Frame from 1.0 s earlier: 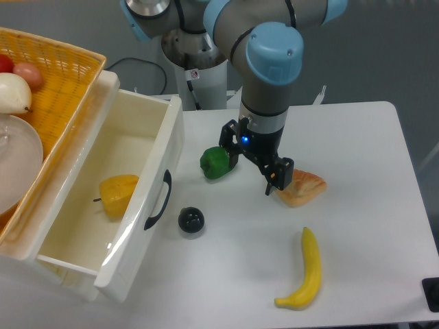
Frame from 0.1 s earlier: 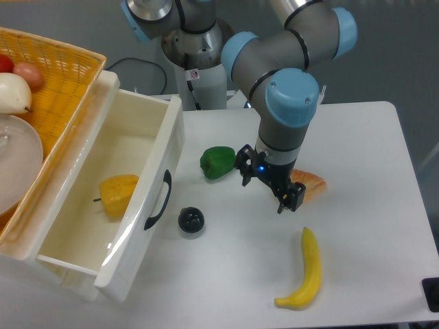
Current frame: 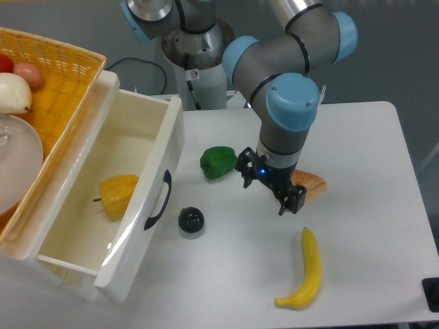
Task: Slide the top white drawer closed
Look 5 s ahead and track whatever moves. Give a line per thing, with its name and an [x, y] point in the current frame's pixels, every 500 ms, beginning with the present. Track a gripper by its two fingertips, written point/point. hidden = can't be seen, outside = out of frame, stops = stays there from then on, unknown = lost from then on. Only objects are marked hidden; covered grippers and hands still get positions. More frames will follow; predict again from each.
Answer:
top white drawer with black handle: [114, 192] [114, 192] [114, 192] [114, 192] [114, 192] [114, 192] [112, 192] [105, 190] [96, 188] [87, 185] [78, 182]
yellow bell pepper: [119, 195] [119, 195] [119, 195] [119, 195] [119, 195] [119, 195] [118, 195] [111, 194] [101, 192] [92, 189] [83, 186]
gripper: [280, 212]/[248, 187] [288, 219]/[256, 195] [281, 220]/[244, 206] [261, 220]/[224, 206] [241, 225]/[204, 211] [227, 228]/[190, 214] [219, 229]/[182, 214] [212, 229]/[175, 213] [201, 228]/[165, 212] [193, 229]/[157, 211] [181, 229]/[146, 210]

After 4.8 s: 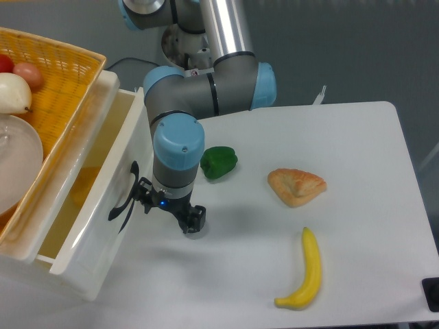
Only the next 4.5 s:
top white drawer with black handle: [81, 183] [73, 181] [71, 181] [67, 180] [64, 179] stops
gripper: [186, 229]/[150, 211] [177, 229]/[143, 210] [173, 228]/[138, 208] [170, 228]/[136, 208] [167, 228]/[133, 207] [169, 229]/[134, 208] [202, 230]/[167, 208] [247, 212]/[215, 187] [287, 179]/[258, 154] [308, 165]/[285, 136]

